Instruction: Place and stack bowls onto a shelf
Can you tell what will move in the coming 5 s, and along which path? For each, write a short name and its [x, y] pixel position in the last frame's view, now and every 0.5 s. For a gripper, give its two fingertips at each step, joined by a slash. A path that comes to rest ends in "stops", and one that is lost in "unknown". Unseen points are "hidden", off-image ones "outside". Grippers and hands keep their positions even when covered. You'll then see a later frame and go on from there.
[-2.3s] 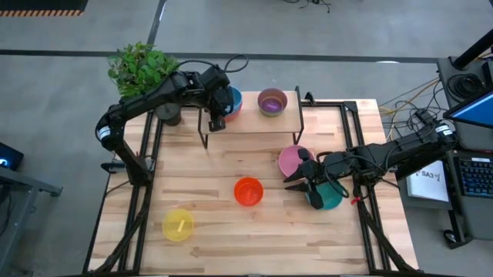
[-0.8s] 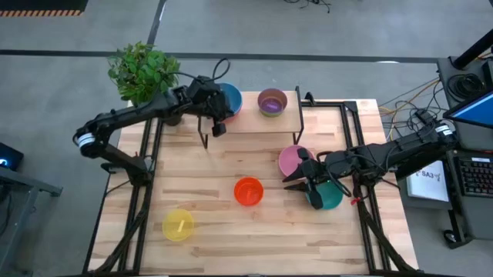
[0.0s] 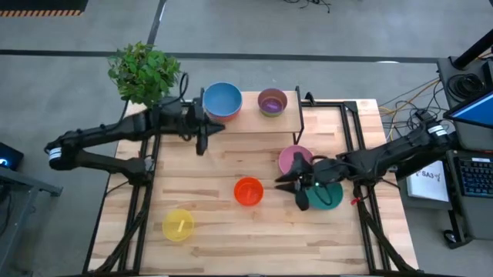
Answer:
robot's left gripper: [225, 127]/[225, 128] [213, 107]/[213, 107] [212, 100]/[212, 100] [212, 104]/[212, 104] [212, 105]/[212, 105] [223, 131]/[223, 131] [227, 180]/[227, 180] [230, 181]/[230, 181] [218, 168]/[218, 168] stops
robot's right gripper: [275, 186]/[275, 182] [268, 192]/[268, 187] [268, 191]/[268, 187] [268, 191]/[268, 187] [268, 191]/[268, 187] [272, 188]/[273, 184] [289, 197]/[291, 194] [270, 204]/[271, 199] [250, 206]/[249, 200] [251, 207]/[250, 201] [249, 204]/[249, 204]

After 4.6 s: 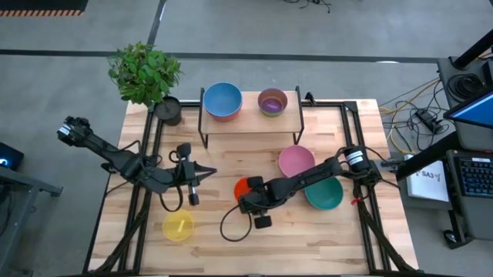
small red bowl: [249, 192] [248, 190] [248, 191] [248, 191] [250, 192] [252, 191] [259, 164] [270, 115] [273, 93] stops
robot's right gripper: [251, 206]/[250, 202] [249, 202]/[249, 202] [251, 193]/[250, 192] [251, 210]/[250, 201] [252, 209]/[252, 203] [252, 206]/[252, 206] [257, 185]/[257, 185] [268, 128]/[268, 128] [270, 105]/[270, 105] [269, 105]/[270, 102] [267, 103]/[268, 100]

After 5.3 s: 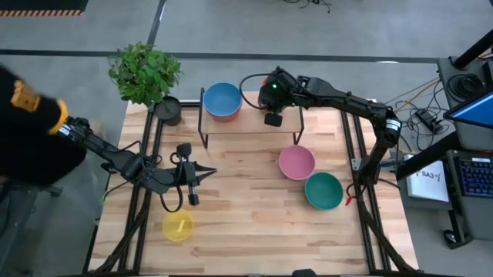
robot's left gripper: [217, 170]/[217, 170] [217, 170]/[217, 170] [217, 170]/[217, 170] [217, 170]/[217, 170] [216, 170]/[216, 170] [216, 170]/[216, 170] [216, 170]/[216, 170] [218, 190]/[218, 190] [204, 220]/[204, 220] [191, 224]/[191, 224] [193, 209]/[193, 209]
robot's right gripper: [265, 101]/[266, 98] [265, 101]/[266, 97] [265, 102]/[266, 97] [252, 92]/[252, 90] [251, 92]/[251, 92] [251, 94]/[251, 94] [258, 108]/[258, 107] [270, 165]/[270, 165] [279, 197]/[279, 197] [279, 180]/[279, 180] [283, 185]/[283, 177]

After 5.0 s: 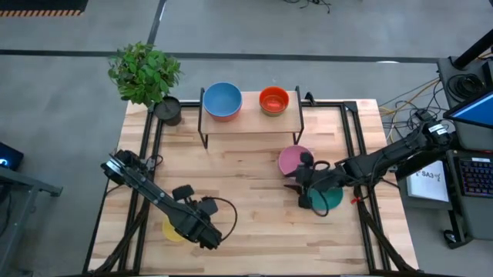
pink bowl: [297, 162] [297, 162] [297, 162] [297, 162] [297, 162] [297, 162] [297, 162] [297, 162] [287, 166] [266, 181] [255, 197]
robot's left gripper: [193, 209]/[193, 209] [199, 199]/[199, 199] [198, 192]/[198, 192] [223, 170]/[223, 170] [213, 171]/[213, 171] [214, 169]/[214, 169] [217, 172]/[217, 172] [217, 171]/[217, 171] [218, 170]/[219, 174] [233, 182]/[234, 196] [248, 200]/[245, 213]
robot's right gripper: [283, 185]/[283, 177] [285, 186]/[286, 178] [284, 179]/[286, 172] [287, 177]/[289, 170] [287, 180]/[290, 174] [286, 180]/[289, 173] [284, 178]/[287, 171] [284, 178]/[287, 172] [279, 175]/[279, 175] [264, 203]/[264, 203] [264, 213]/[264, 213]

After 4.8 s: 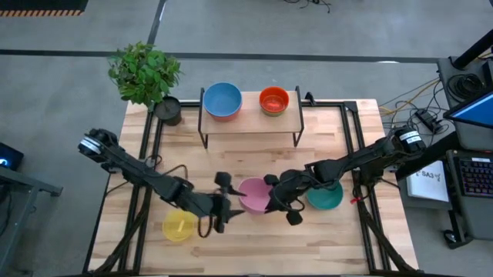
pink bowl: [256, 195] [255, 199] [254, 197] [246, 187] [236, 141] [225, 95] [223, 92] [223, 101] stops
robot's left gripper: [246, 196]/[245, 210] [247, 199]/[245, 212] [245, 208]/[245, 209] [243, 205]/[243, 205] [235, 186]/[235, 186] [229, 117]/[229, 117] [228, 109]/[228, 109] [225, 104]/[226, 108] [225, 99]/[228, 110] [227, 96]/[229, 108] [229, 90]/[229, 90]
robot's right gripper: [263, 212]/[263, 212] [265, 215]/[265, 215] [264, 212]/[263, 212] [266, 209]/[262, 200] [282, 204]/[276, 194] stops

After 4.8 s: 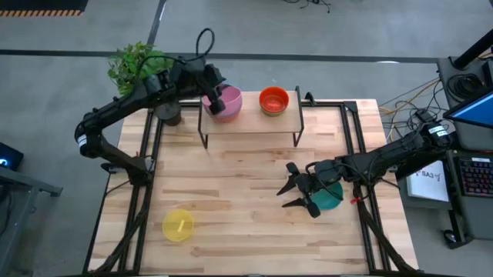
robot's left gripper: [226, 81]/[228, 86] [228, 98]/[229, 98] [230, 110]/[230, 110] [237, 103]/[237, 103] [238, 107]/[238, 107] [240, 105]/[240, 105] [235, 154]/[235, 154] [203, 202]/[203, 202] [191, 220]/[195, 225] [186, 223]/[192, 229] [192, 227]/[192, 228]
robot's right gripper: [281, 206]/[277, 196] [281, 206]/[277, 196] [281, 205]/[276, 195] [281, 205]/[276, 195] [281, 205]/[277, 195] [280, 203]/[276, 193] [279, 196]/[279, 187] stops

